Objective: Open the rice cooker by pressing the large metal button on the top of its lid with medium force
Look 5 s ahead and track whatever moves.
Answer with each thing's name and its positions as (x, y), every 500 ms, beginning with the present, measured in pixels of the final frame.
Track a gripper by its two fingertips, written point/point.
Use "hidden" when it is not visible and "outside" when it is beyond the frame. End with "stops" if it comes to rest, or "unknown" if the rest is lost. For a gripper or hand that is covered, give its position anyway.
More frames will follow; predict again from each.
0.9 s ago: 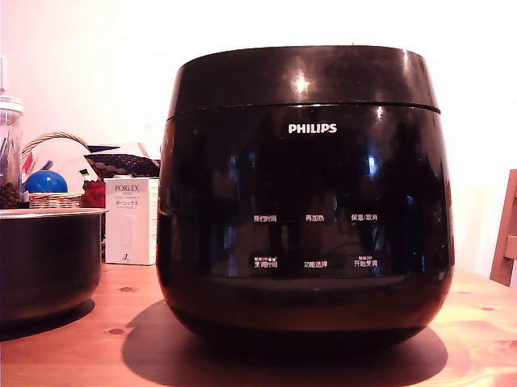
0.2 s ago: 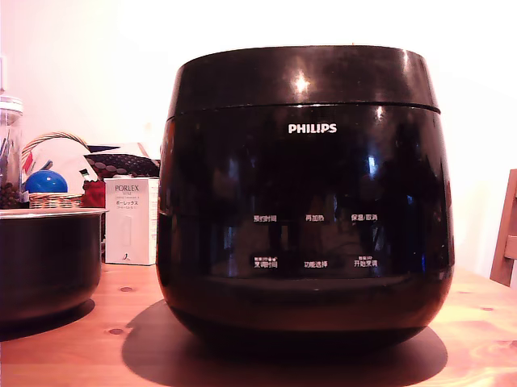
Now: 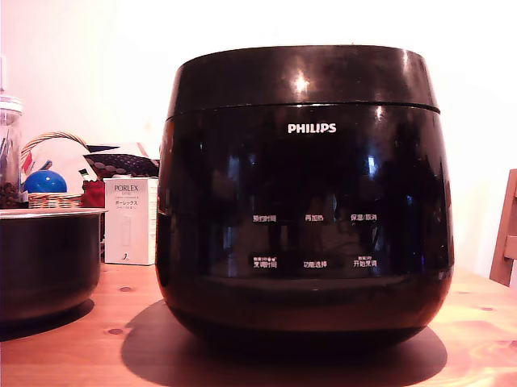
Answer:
black robot gripper: outside outside outside outside outside outside (313, 35)/(317, 26) (310, 55)/(314, 47) (305, 58)/(309, 49) (317, 57)/(321, 48) (329, 56)/(334, 47)

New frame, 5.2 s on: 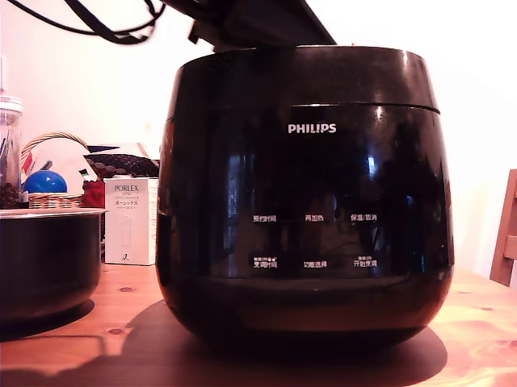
black rice cooker lid: (304, 78) (304, 78) (304, 78) (304, 78) (304, 78) (304, 78) (304, 78) (304, 78) (302, 72) (299, 57) (296, 48)
black robot gripper: (334, 56)/(338, 47) (328, 59)/(332, 50) (281, 47)/(285, 38) (274, 46)/(278, 37) (295, 51)/(299, 42) (305, 54)/(309, 45) (302, 60)/(306, 52) (313, 62)/(318, 53) (323, 60)/(328, 52) outside outside

